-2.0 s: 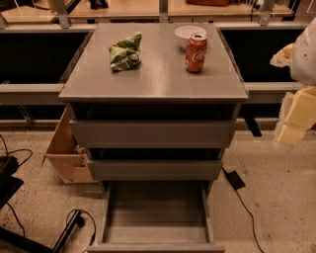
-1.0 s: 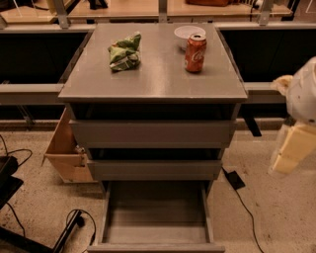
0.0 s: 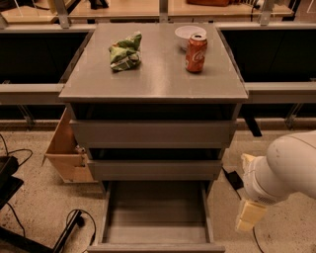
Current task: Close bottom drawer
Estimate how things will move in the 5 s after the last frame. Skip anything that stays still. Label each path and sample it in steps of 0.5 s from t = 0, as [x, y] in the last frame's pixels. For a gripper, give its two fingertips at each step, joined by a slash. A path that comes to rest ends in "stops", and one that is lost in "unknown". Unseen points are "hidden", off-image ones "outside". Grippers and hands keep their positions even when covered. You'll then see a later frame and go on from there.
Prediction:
robot gripper: [243, 156]/[240, 230] [240, 162]/[237, 233] [230, 179]/[224, 243] [226, 201]/[220, 250] [225, 208]/[219, 251] [212, 224]/[208, 251] [201, 247]/[198, 251] [197, 250]/[195, 251] [194, 251]/[192, 251] [189, 251]/[188, 251] [184, 251]/[184, 251]

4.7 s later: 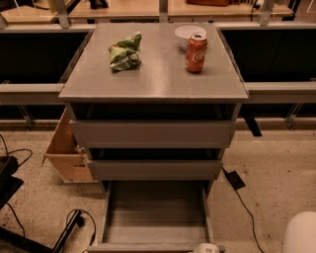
gray drawer: [156, 217] [156, 216] [156, 214] [156, 210] [156, 206] [156, 201] [156, 200] [156, 199] [156, 195] [157, 193] [156, 192]
robot gripper: [189, 251]/[188, 251] [182, 249]/[182, 251] [179, 247]/[179, 251] [178, 240]/[178, 251] [177, 232]/[178, 247] [177, 223]/[178, 238] [177, 218]/[177, 234] [174, 215]/[175, 231] [172, 209]/[173, 225] [172, 204]/[173, 219] [173, 200]/[174, 216]

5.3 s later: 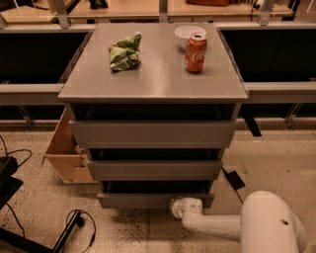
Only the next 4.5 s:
robot gripper: [173, 199]/[174, 215] [173, 199]/[174, 216] [174, 196]/[174, 221] [174, 192]/[174, 226] [174, 192]/[174, 222] [174, 198]/[175, 217] [186, 200]/[186, 212] [199, 203]/[198, 213] [202, 209]/[201, 218] [206, 209]/[205, 218]

